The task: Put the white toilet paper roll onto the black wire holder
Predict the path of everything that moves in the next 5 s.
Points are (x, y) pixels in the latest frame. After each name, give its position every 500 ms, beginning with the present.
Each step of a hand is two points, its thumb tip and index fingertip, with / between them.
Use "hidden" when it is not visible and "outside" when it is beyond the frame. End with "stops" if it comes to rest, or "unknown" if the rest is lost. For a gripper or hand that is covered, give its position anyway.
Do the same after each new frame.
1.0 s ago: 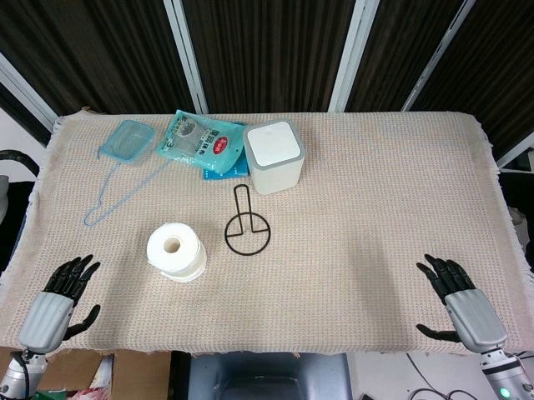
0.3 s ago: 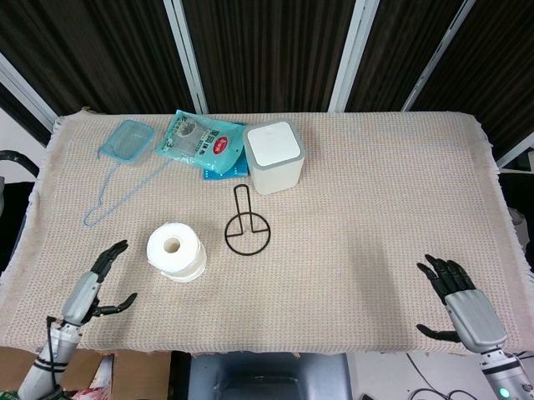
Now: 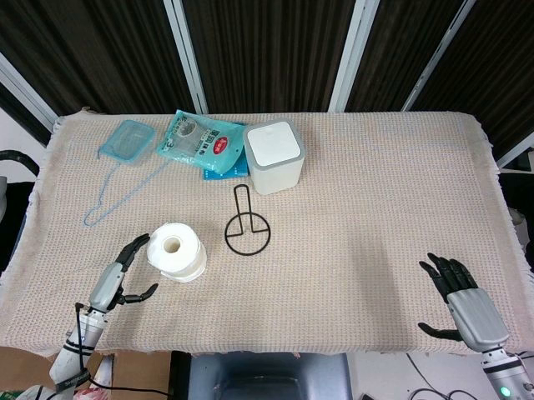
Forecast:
white toilet paper roll: (177, 252) (179, 252) (180, 250) (181, 251) (172, 221) (196, 177) (231, 174) (239, 178) (239, 187) (244, 228) (246, 226)
left robot hand: (157, 285)/(149, 236) (174, 274)/(164, 227) (178, 268)/(164, 220) (178, 270)/(170, 224) (168, 250)/(156, 196) (191, 212)/(178, 147) (227, 206)/(222, 143) (236, 206)/(233, 148) (237, 209)/(234, 154) (232, 204)/(224, 148) (164, 252)/(162, 204)
right robot hand: (419, 324)/(420, 262) (421, 323)/(423, 261) (421, 323)/(424, 260) (421, 324)/(423, 261) (423, 325)/(424, 262) (428, 322)/(433, 259) (430, 320)/(436, 257) (432, 320)/(438, 256) (431, 320)/(438, 257) (432, 321)/(440, 257) (429, 324)/(434, 260)

